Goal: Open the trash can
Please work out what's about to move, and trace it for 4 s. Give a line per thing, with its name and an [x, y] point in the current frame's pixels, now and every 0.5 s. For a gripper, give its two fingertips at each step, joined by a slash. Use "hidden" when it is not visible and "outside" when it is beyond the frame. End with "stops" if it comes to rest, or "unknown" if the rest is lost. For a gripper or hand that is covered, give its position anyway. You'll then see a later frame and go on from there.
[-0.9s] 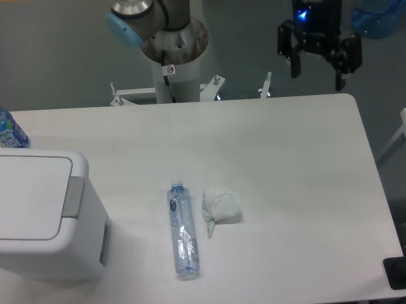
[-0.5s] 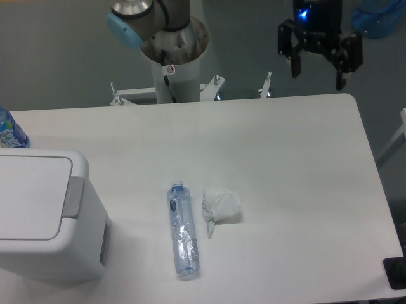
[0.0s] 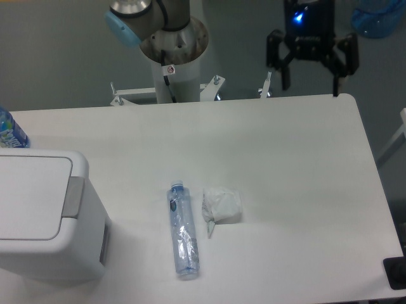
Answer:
gripper: [328, 105]/[279, 101] [285, 157]/[234, 156] [236, 182]/[184, 181] [172, 206]/[119, 202] [153, 209]/[100, 206] [133, 215]/[80, 210] [132, 217]/[80, 213] [128, 219]/[76, 215] [128, 221]/[77, 217]

